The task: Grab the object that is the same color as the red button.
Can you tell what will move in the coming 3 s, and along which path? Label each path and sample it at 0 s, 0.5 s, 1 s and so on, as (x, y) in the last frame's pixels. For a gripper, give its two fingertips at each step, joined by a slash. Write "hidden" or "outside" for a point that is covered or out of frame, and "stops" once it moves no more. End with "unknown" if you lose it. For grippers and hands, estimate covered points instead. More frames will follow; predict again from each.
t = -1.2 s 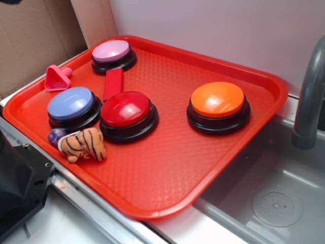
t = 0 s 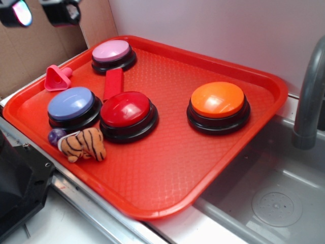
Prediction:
red rectangular block: (114, 86) (114, 86) (114, 86) (114, 86) (113, 86) (109, 82) (102, 68)
robot's right gripper: (27, 28)/(66, 28) (68, 54)/(106, 46) (90, 72)/(124, 62) (100, 88)/(133, 80) (109, 91)/(138, 84) (106, 92)/(130, 88) (108, 63)/(131, 65)

